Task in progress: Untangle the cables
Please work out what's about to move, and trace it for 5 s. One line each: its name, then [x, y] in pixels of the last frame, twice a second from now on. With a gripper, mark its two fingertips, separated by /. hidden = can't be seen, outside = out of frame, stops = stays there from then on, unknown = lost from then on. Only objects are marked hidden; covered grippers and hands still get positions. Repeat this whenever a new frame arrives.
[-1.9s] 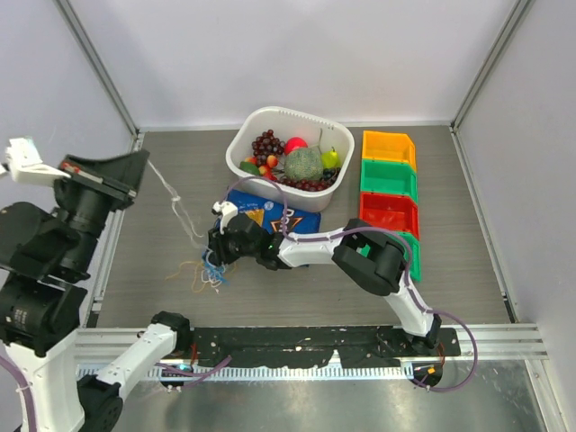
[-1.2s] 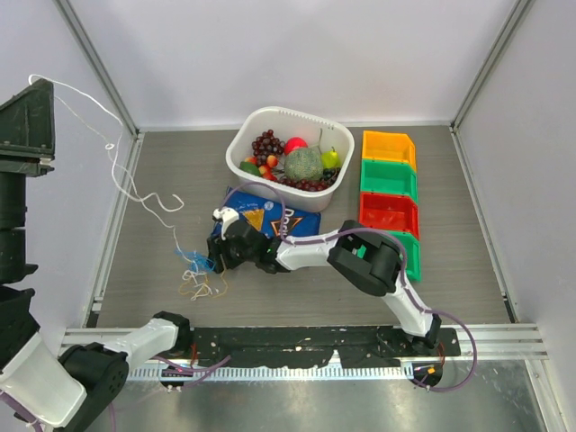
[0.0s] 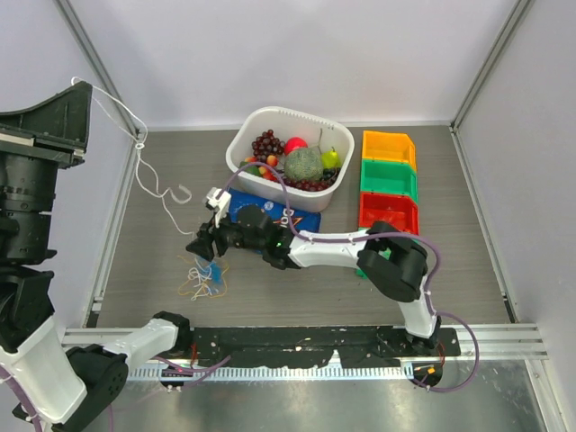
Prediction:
long white cable: [146, 166] [144, 175] [184, 201] [256, 243] [284, 266] [280, 276] [228, 264] [243, 271] [254, 285] [257, 288] [260, 289]
robot's left gripper: [89, 79]/[89, 79] [94, 109]/[94, 109] [125, 139]/[125, 139] [243, 210]/[243, 210] [253, 261]/[253, 261] [230, 241]/[230, 241] [207, 221]/[207, 221] [265, 245]/[265, 245] [277, 261]/[277, 261] [243, 265]/[258, 261] [203, 249]/[227, 241]
robot's right gripper: [187, 249]/[196, 236] [158, 220]/[158, 220] [182, 221]/[182, 221] [274, 258]/[274, 258] [285, 275]/[288, 273] [309, 267]/[325, 260] [340, 238]/[361, 234] [305, 244]/[321, 235] [295, 251]/[310, 241] [278, 273]/[293, 262] [243, 276]/[260, 261]

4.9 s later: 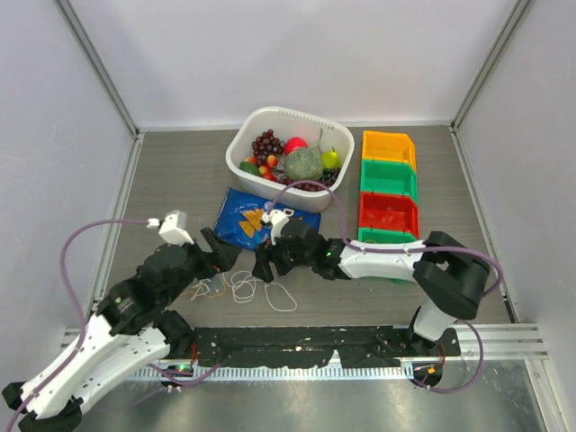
long white cable: [259, 290] [261, 288] [262, 287] [305, 244] [340, 209] hidden hidden [365, 205] [367, 207] [381, 211] [381, 214]
robot's left gripper: [215, 254]/[240, 247] [198, 250]/[224, 243] [196, 249]/[222, 241] [185, 246]/[211, 237] [194, 243]/[221, 236] [202, 244]/[227, 238] [201, 244]/[227, 239] [200, 246]/[225, 240] [202, 247]/[227, 241] [204, 248]/[229, 242] [212, 252]/[240, 244]
robot's right gripper: [254, 274]/[270, 260] [238, 290]/[253, 273] [264, 275]/[264, 275] [289, 225]/[290, 225] [388, 169]/[388, 169] [419, 177]/[419, 177] [404, 199]/[404, 199] [380, 215]/[380, 215] [372, 195]/[372, 195] [405, 217]/[405, 217] [395, 218]/[395, 218]

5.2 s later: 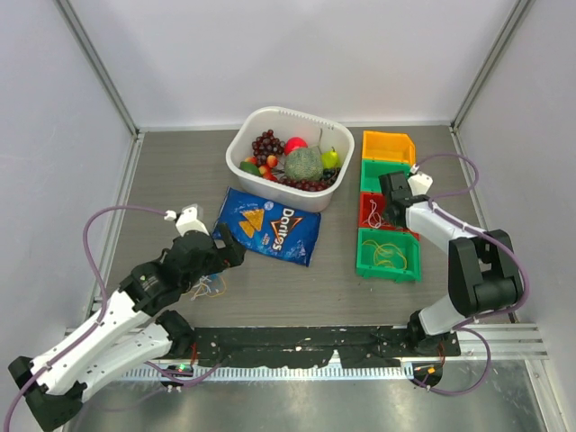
short white cable: [200, 281] [200, 281] [200, 281] [200, 282] [200, 282] [197, 280] [175, 262] [164, 248] [180, 244] [187, 239] [166, 218]
blue cable: [208, 277] [208, 275] [206, 273] [206, 272] [205, 272] [203, 272] [185, 277] [178, 279] [194, 271] [201, 265] [193, 245]
yellow cable: [203, 283] [203, 283] [203, 283] [203, 283] [203, 283] [202, 282] [189, 280] [186, 278] [200, 273] [206, 266] [208, 239]
robot's left gripper: [215, 255]/[243, 246] [197, 250]/[230, 239] [179, 271]/[203, 250] [190, 281]/[200, 268] [194, 278]/[199, 270] [197, 273]/[197, 273] [164, 239]/[164, 239] [153, 217]/[153, 217] [168, 216]/[168, 216] [177, 210]/[177, 210] [147, 183]/[147, 183]
robot's right gripper: [396, 220]/[396, 220] [382, 210]/[398, 215] [311, 226]/[326, 222] [234, 266]/[245, 262] [223, 263]/[233, 259] [225, 263]/[235, 259] [227, 262]/[237, 258] [212, 259]/[221, 252] [182, 248]/[190, 236] [179, 227]/[186, 220] [220, 262]/[227, 257]

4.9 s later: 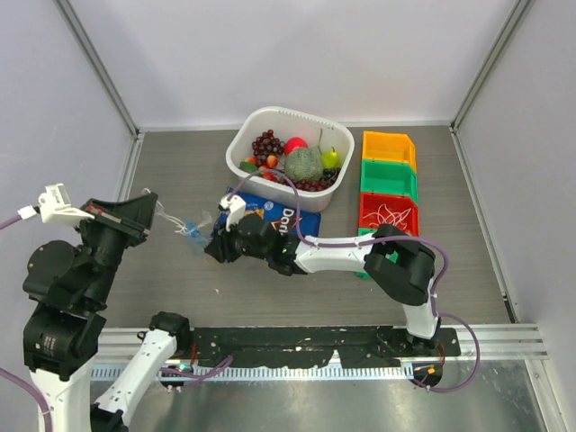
short white cable: [170, 217] [157, 220] [163, 206] [170, 193] [170, 205] [211, 226] [249, 245] [255, 242] [288, 219] [365, 182] [395, 190]
blue cable: [195, 237] [186, 266] [189, 273] [195, 275] [198, 280] stops
yellow cable: [206, 230] [213, 258] [219, 269] [222, 273] [217, 267] [219, 268] stops
robot's left gripper: [155, 191]/[155, 191] [131, 170]/[131, 170] [130, 166]/[130, 166] [135, 156]/[135, 156] [150, 160]/[150, 160] [228, 205]/[228, 205] [241, 214]/[241, 214] [242, 216]/[242, 216] [230, 215]/[240, 217] [211, 224]/[230, 224] [212, 232]/[232, 231]
robot's right gripper: [206, 250]/[213, 245] [226, 272]/[236, 264] [180, 256]/[190, 241] [184, 252]/[185, 252] [238, 273]/[248, 265] [270, 241]/[282, 226] [258, 248]/[265, 233] [256, 236]/[258, 231] [281, 215]/[281, 215] [397, 174]/[398, 174] [402, 208]/[402, 208]

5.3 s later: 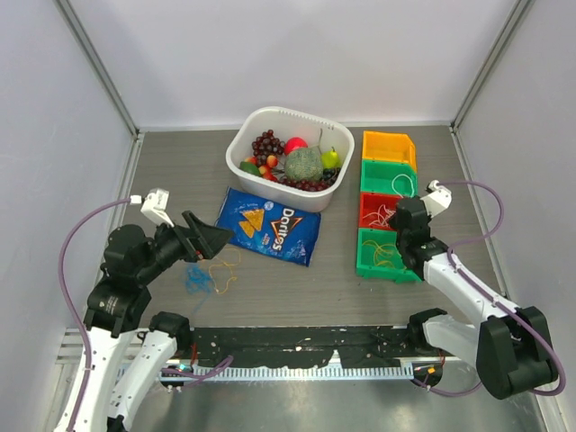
short white cable: [396, 200] [385, 207] stops
blue cable: [198, 280] [198, 280] [198, 280] [198, 280] [198, 283] [198, 283] [198, 283] [200, 267] [201, 249] [202, 235] [198, 240]
yellow cable: [222, 268] [222, 268] [222, 268] [222, 268] [222, 268] [222, 268] [222, 268] [220, 253] [218, 236] [215, 222] [211, 227]
robot's left gripper: [213, 231]/[233, 229] [216, 230]/[235, 225] [216, 231]/[234, 224] [208, 254]/[224, 241] [208, 269]/[225, 247] [204, 268]/[216, 243] [210, 261]/[221, 238] [217, 257]/[221, 248] [220, 236]/[220, 236] [202, 198]/[202, 198] [192, 204]/[192, 204]
robot's right gripper: [401, 211]/[401, 211] [378, 222]/[378, 222] [374, 216]/[381, 225] [360, 214]/[371, 219] [273, 267]/[281, 261] [278, 270]/[286, 264] [282, 267]/[290, 261] [284, 266]/[292, 261] [283, 267]/[292, 261] [272, 256]/[281, 251] [225, 258]/[234, 247]

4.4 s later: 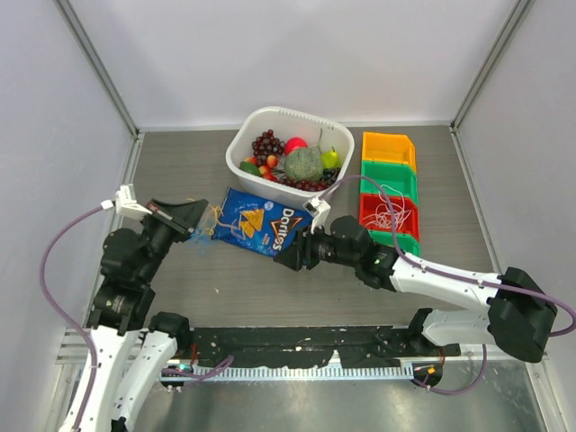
blue cable: [203, 234] [198, 239] [194, 244] [191, 250] [194, 257] [212, 273] [214, 281] stops
yellow cable: [216, 221] [211, 227] [206, 232] [203, 233] [202, 226] [196, 224] [188, 228] [219, 236] [242, 242] [250, 230] [304, 193]
robot's left gripper: [205, 199]/[205, 199] [192, 203]/[192, 203] [190, 213]/[190, 213] [193, 217]/[193, 217] [195, 218]/[195, 218] [186, 201]/[186, 201] [171, 201]/[171, 201] [213, 213]/[213, 213] [236, 219]/[236, 219] [238, 221]/[238, 221] [235, 228]/[244, 217]
robot's right gripper: [274, 258]/[283, 253] [228, 257]/[237, 246] [210, 264]/[219, 252] [193, 253]/[204, 241] [189, 241]/[193, 237] [211, 261]/[211, 261] [232, 272]/[245, 262] [252, 264]/[264, 252] [238, 245]/[248, 236] [239, 233]/[242, 231] [283, 214]/[283, 214]

